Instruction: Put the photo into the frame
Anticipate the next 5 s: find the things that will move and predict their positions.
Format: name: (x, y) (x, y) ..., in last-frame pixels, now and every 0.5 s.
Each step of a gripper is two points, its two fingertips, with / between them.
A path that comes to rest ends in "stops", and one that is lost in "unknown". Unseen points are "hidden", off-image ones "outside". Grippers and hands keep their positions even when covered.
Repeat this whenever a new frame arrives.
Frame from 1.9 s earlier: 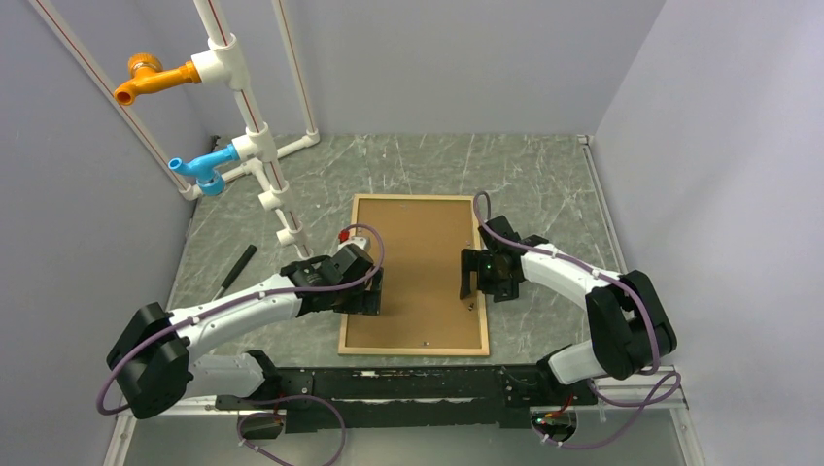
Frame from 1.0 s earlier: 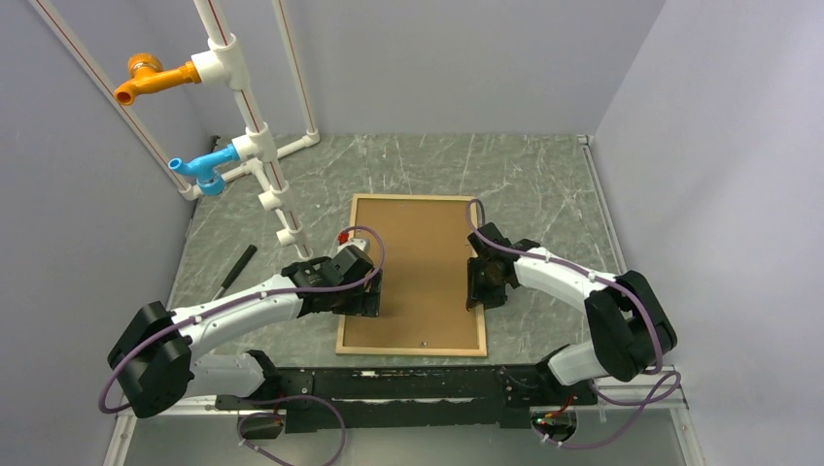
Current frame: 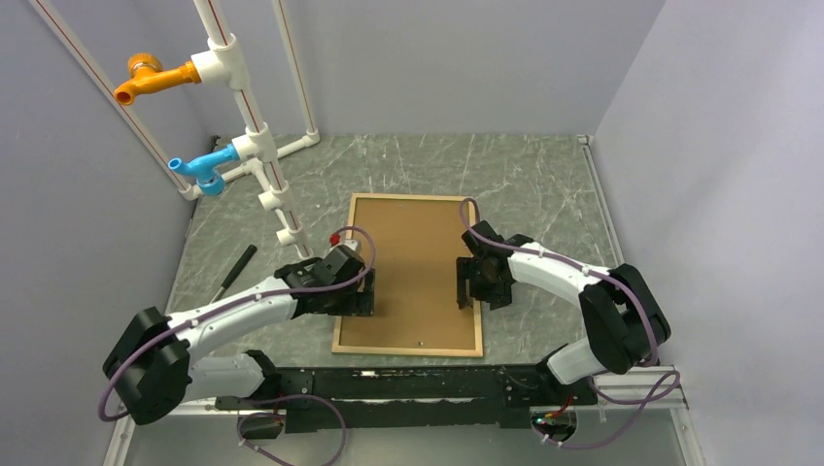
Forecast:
robot's right gripper: (461, 305)/(490, 306) (461, 297)/(493, 306) (465, 275)/(497, 287) (464, 241)/(494, 249) (462, 240)/(487, 244) (473, 241)/(474, 241) (471, 240)/(479, 241) (463, 243)/(485, 246) (465, 248)/(477, 249) (473, 248)/(474, 248) (459, 263)/(479, 266)

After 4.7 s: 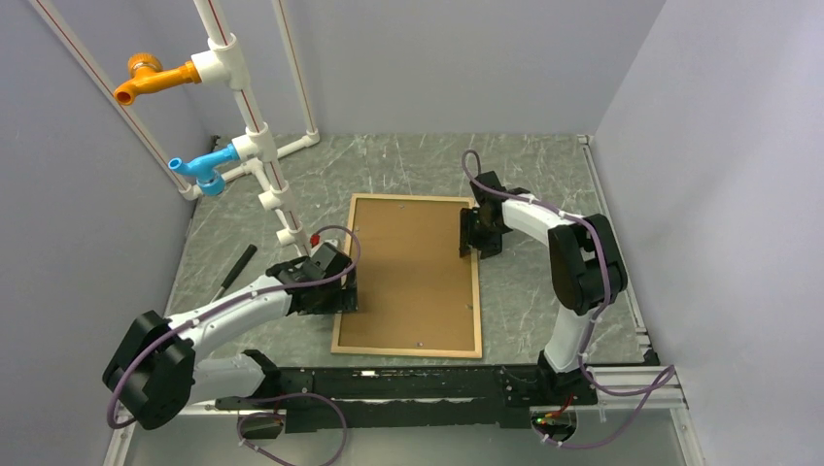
wooden picture frame: (409, 273) (414, 275) (420, 279) (427, 284) stops
robot's left gripper: (319, 309)/(353, 307) (337, 309)/(364, 309) (350, 320)/(377, 324) (355, 325)/(388, 332) (363, 282)/(398, 287) (356, 251)/(388, 251) (356, 248)/(381, 248) (352, 243)/(379, 242) (364, 240)/(367, 239) (362, 240)/(368, 240) (352, 253)/(377, 250)
robot's right gripper: (461, 255)/(480, 257) (464, 265)/(475, 268) (480, 268)/(486, 270) (484, 278)/(503, 284) (483, 276)/(506, 283) (482, 279)/(505, 285) stops

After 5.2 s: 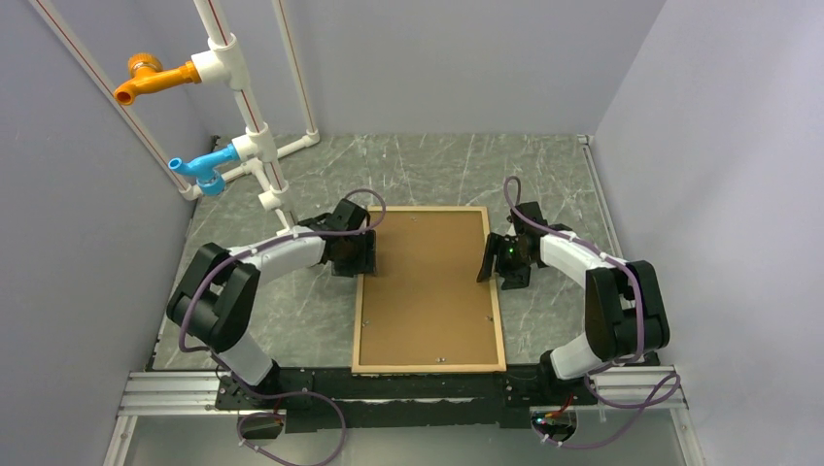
wooden picture frame: (427, 286) (429, 283) (434, 271) (431, 270) (430, 270) (430, 270) (430, 270) (430, 270) (434, 271) stops
robot's left gripper: (354, 274)/(375, 273) (364, 273)/(365, 273) (388, 236)/(389, 236) (390, 218)/(417, 221) (382, 236)/(415, 241) (355, 307)/(387, 305) (353, 322)/(385, 318) (354, 321)/(385, 315) (363, 316)/(393, 311) (360, 306)/(391, 303) (349, 269)/(382, 270)
robot's right gripper: (479, 279)/(502, 286) (482, 279)/(504, 287) (479, 289)/(502, 298) (450, 313)/(472, 320) (448, 312)/(474, 321) (455, 286)/(483, 296) (500, 240)/(526, 256) (505, 211)/(530, 226) (494, 218)/(518, 234) (505, 240)/(530, 255) (504, 275)/(529, 294)

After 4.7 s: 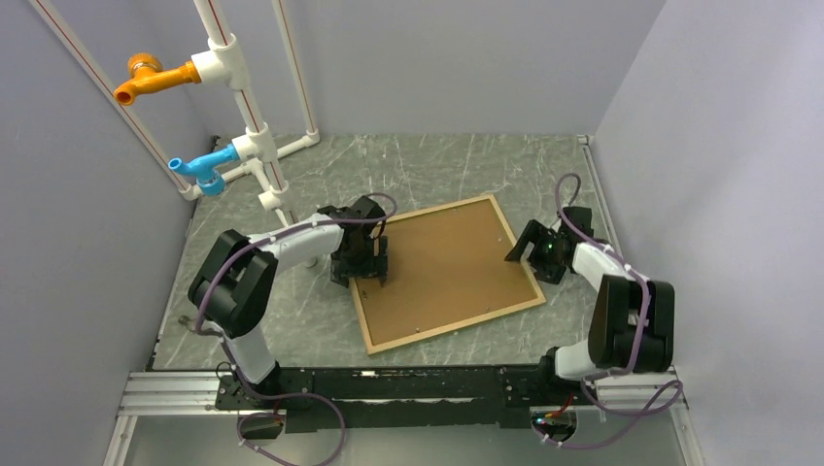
robot's left gripper: (352, 286)/(384, 284) (349, 266)/(382, 267) (340, 280)/(375, 281) (349, 293)/(381, 292) (350, 297)/(383, 296) (347, 278)/(373, 275) (351, 284)/(365, 282) (356, 283)/(357, 283) (338, 280)/(372, 276) (337, 285)/(372, 282) (340, 292)/(375, 290)
robot's right gripper: (505, 258)/(530, 275) (504, 282)/(530, 303) (505, 264)/(530, 284) (502, 264)/(527, 284) (506, 270)/(532, 290) (506, 269)/(531, 289) (505, 270)/(531, 290) (506, 270)/(531, 290) (509, 263)/(535, 282) (516, 253)/(543, 272) (506, 254)/(534, 269)

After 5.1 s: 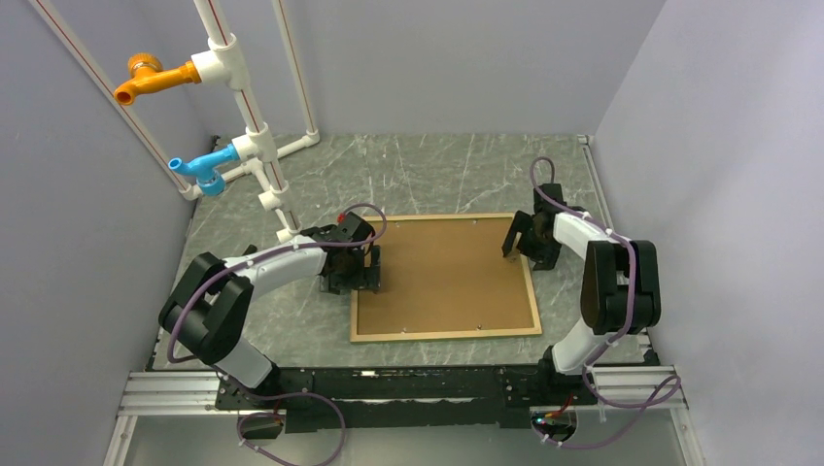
wooden picture frame: (444, 275) (444, 275) (444, 275) (444, 275) (439, 277) (436, 267) (430, 259) (427, 257) (426, 256) (423, 251) (419, 241)
robot's left gripper: (341, 292)/(375, 291) (341, 294)/(376, 294) (341, 295)/(376, 294) (339, 295)/(374, 295) (342, 303)/(375, 303) (348, 289)/(381, 289) (346, 268)/(382, 271) (354, 281)/(391, 291) (363, 288)/(397, 304) (377, 284)/(407, 306) (397, 278)/(424, 309)
robot's right gripper: (505, 255)/(533, 267) (512, 257)/(526, 263) (517, 258)/(526, 262) (517, 258)/(526, 262) (502, 270)/(527, 282) (500, 271)/(524, 283) (492, 267)/(519, 281) (484, 281)/(513, 293) (485, 297)/(511, 308) (497, 308)/(498, 309) (500, 282)/(503, 282)

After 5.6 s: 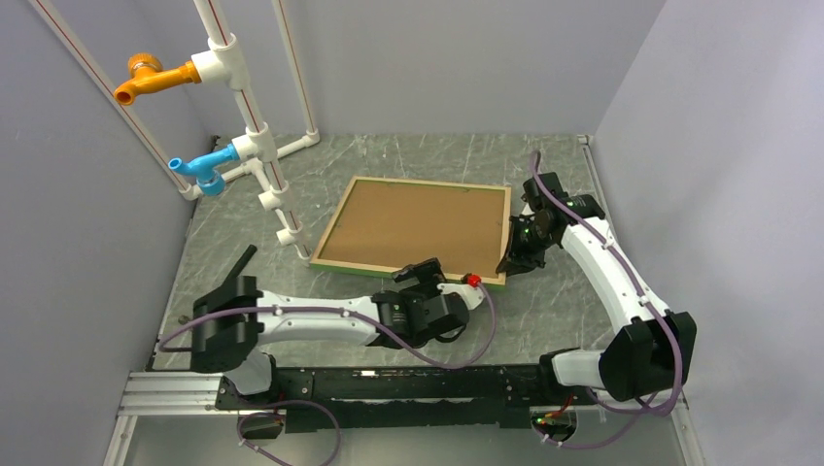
wooden picture frame: (415, 228) (412, 230) (410, 227) (409, 227) (405, 224) (404, 221) (404, 221) (405, 223) (405, 228) (401, 238) (399, 245)
robot's left gripper: (410, 266)/(427, 299) (422, 266)/(424, 273) (422, 262)/(423, 268) (413, 259)/(416, 266) (391, 254)/(395, 261) (381, 257)/(386, 264) (381, 258)/(387, 265) (381, 260)/(387, 268) (379, 247)/(406, 280) (372, 226)/(410, 264) (368, 222)/(407, 259)
robot's right gripper: (501, 271)/(503, 272) (499, 271)/(501, 272) (488, 239)/(516, 247) (507, 192)/(542, 185) (497, 208)/(534, 166) (476, 237)/(482, 180) (455, 253)/(445, 201) (439, 254)/(432, 228) (442, 259)/(437, 238) (452, 261)/(450, 244) (463, 251)/(464, 236)

